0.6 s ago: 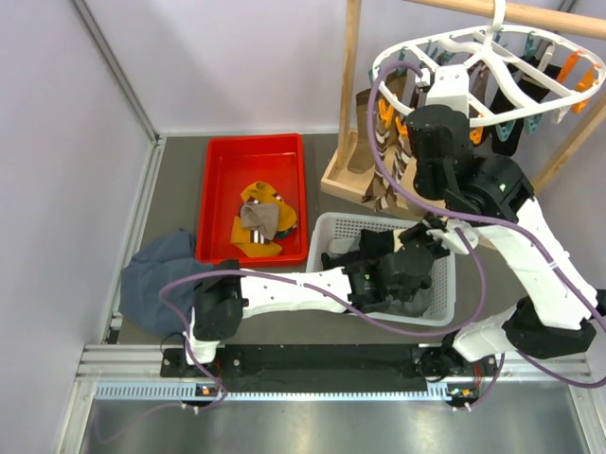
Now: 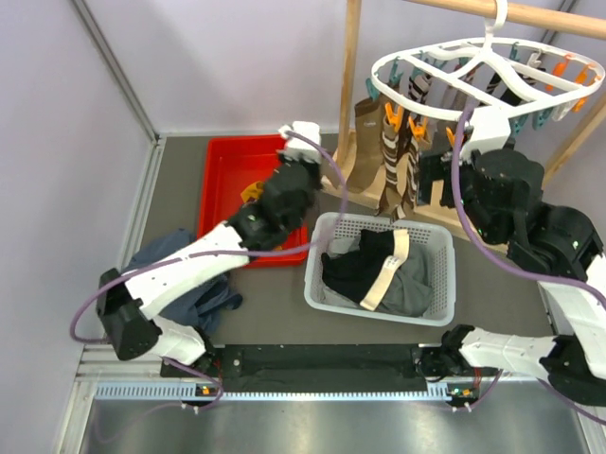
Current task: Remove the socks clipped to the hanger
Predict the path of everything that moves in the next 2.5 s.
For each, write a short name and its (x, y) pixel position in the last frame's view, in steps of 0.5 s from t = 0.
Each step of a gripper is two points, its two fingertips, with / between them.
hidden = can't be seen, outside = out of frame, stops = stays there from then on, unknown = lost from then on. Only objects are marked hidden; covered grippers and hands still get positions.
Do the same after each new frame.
robot's left gripper: (309, 151)/(309, 151) (261, 168)/(261, 168) (240, 186)/(271, 181) (249, 159)/(278, 169) (264, 190)/(285, 203) (265, 190)/(285, 204)
robot's right gripper: (417, 172)/(465, 164) (407, 214)/(447, 199) (405, 227)/(443, 215) (420, 226)/(456, 215) (440, 226)/(474, 216) (440, 225)/(474, 217)

